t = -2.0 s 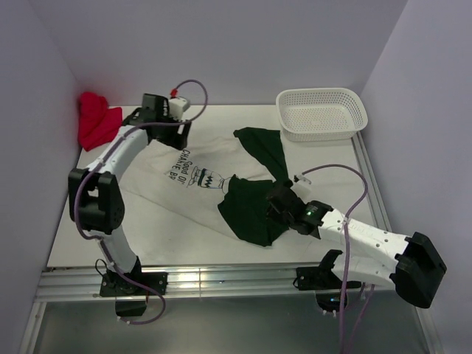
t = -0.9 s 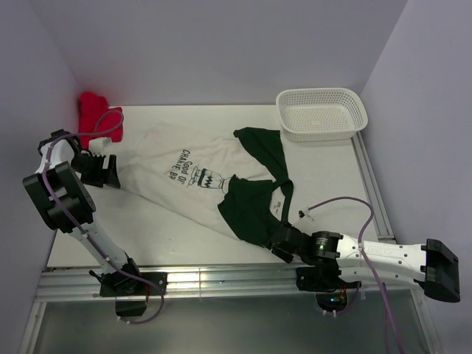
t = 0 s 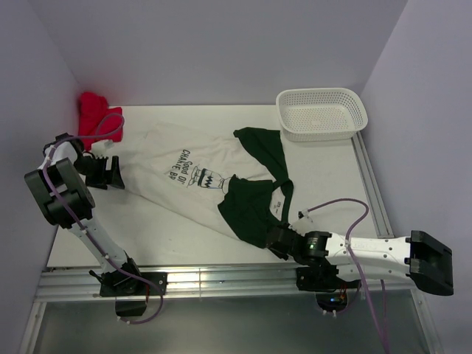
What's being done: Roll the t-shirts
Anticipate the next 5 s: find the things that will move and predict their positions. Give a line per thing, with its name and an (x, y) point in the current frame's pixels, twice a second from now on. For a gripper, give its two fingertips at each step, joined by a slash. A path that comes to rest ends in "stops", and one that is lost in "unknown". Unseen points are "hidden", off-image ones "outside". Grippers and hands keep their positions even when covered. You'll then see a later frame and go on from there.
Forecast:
white t-shirt with green sleeves: (209, 177) (210, 177) (210, 177) (210, 176) (202, 191) (201, 194) stops
robot's left gripper: (108, 188)/(124, 187) (103, 186)/(121, 182) (113, 181)/(122, 179) (116, 190)/(116, 190) (106, 223)/(106, 223) (86, 223)/(100, 225) (93, 158)/(107, 162) (129, 141)/(142, 144) (135, 144)/(147, 147) (141, 145)/(142, 146) (140, 144)/(145, 145)
robot's right gripper: (266, 243)/(266, 244) (269, 244)/(269, 245) (274, 243)/(274, 243) (285, 229)/(285, 229) (292, 239)/(292, 239) (288, 248)/(299, 253) (276, 179)/(287, 185) (266, 141)/(276, 145) (265, 143)/(276, 146) (264, 142)/(274, 145) (262, 144)/(270, 146)

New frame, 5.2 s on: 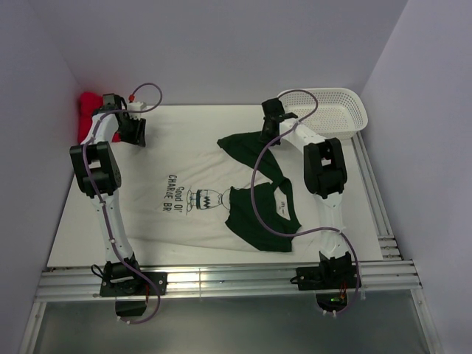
white t-shirt with green sleeves: (204, 195) (204, 195) (204, 194) (204, 194) (205, 193) (205, 199) (204, 204) (204, 208) stops
robot's left gripper: (138, 144)/(146, 145) (135, 145)/(141, 146) (132, 149)/(138, 149) (139, 145)/(139, 145) (132, 140)/(132, 140) (130, 148)/(130, 148) (120, 162)/(120, 162) (121, 182)/(121, 182) (121, 189)/(121, 189) (116, 191)/(119, 192) (105, 179)/(113, 181)
robot's right gripper: (266, 145)/(266, 145) (271, 137)/(271, 137) (272, 137)/(272, 137) (273, 140)/(273, 140) (279, 139)/(279, 139) (283, 152)/(283, 152) (282, 179)/(282, 179) (286, 196)/(286, 196) (284, 202)/(284, 202) (283, 204)/(283, 204) (282, 197)/(292, 202)

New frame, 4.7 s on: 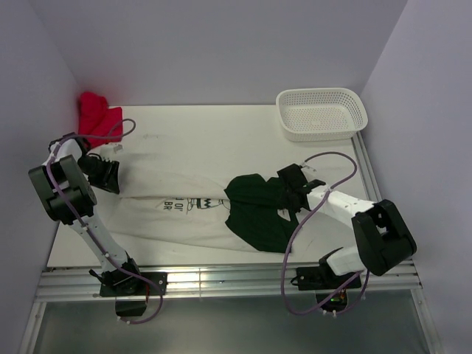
robot's left gripper: (112, 190)/(119, 192) (102, 177)/(110, 179) (103, 177)/(111, 179) (103, 175)/(111, 177) (104, 175)/(112, 177) (108, 176)/(116, 178) stops
robot's right gripper: (282, 204)/(287, 206) (280, 184)/(289, 189) (278, 181)/(286, 185) (280, 184)/(281, 184) (282, 182)/(282, 182) (273, 215)/(273, 215) (276, 215)/(284, 219) (257, 181)/(265, 183) (249, 181)/(257, 182) (248, 181)/(255, 182) (247, 184)/(250, 184)

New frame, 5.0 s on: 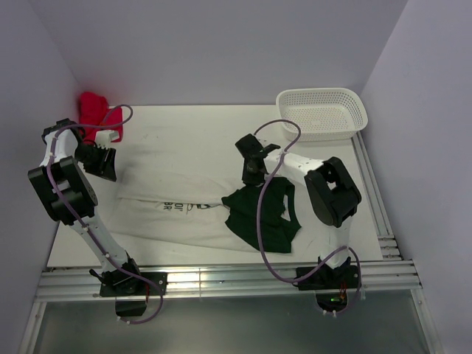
robot's right gripper: (248, 184)/(250, 184) (248, 178)/(248, 178) (239, 207)/(239, 207) (234, 226)/(235, 226) (226, 235)/(227, 235) (223, 239)/(230, 239) (241, 193)/(249, 195) (256, 205)/(263, 206) (256, 227)/(264, 229) (260, 218)/(268, 220) (264, 216)/(265, 216)

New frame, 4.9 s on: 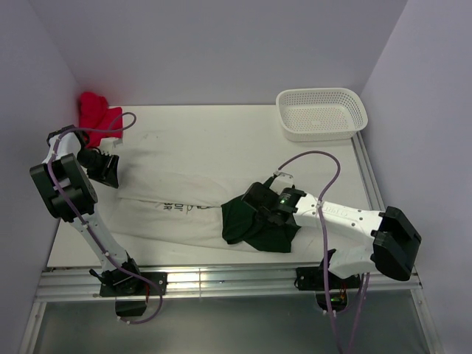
white t-shirt with green sleeves: (204, 210) (204, 210) (204, 210) (205, 211) (205, 211) (205, 211) (206, 210) (209, 205) (209, 205) (209, 205) (213, 204)
robot's left gripper: (112, 184)/(119, 186) (112, 184)/(119, 186) (111, 184)/(119, 186) (111, 184)/(118, 186) (112, 185)/(119, 187) (107, 175)/(116, 178) (107, 177)/(116, 179) (109, 176)/(119, 178) (110, 172)/(125, 175) (109, 164)/(124, 168) (108, 165)/(122, 168)
robot's right gripper: (263, 215)/(266, 216) (265, 217)/(265, 217) (265, 235)/(265, 235) (272, 256)/(272, 256) (265, 214)/(275, 220) (285, 187)/(292, 193) (284, 185)/(284, 185) (289, 173)/(290, 173) (289, 175)/(301, 183) (282, 203)/(295, 210) (289, 205)/(289, 205)

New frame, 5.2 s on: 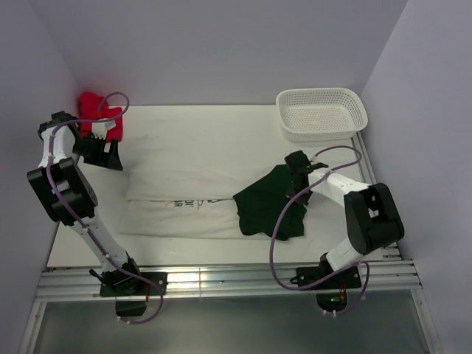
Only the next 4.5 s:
white t-shirt with green sleeves: (215, 204) (245, 202) stops
robot's left gripper: (108, 165)/(123, 169) (120, 172)/(133, 175) (138, 175)/(148, 177) (144, 179)/(154, 180) (137, 176)/(148, 179) (152, 192)/(158, 198) (161, 200)/(165, 206) (159, 199)/(164, 205) (160, 202)/(164, 206) (159, 204)/(162, 208)
robot's right gripper: (296, 203)/(296, 203) (328, 196)/(332, 199) (295, 181)/(305, 186) (219, 196)/(228, 198) (225, 205)/(233, 206) (222, 206)/(229, 207) (228, 204)/(236, 206) stops

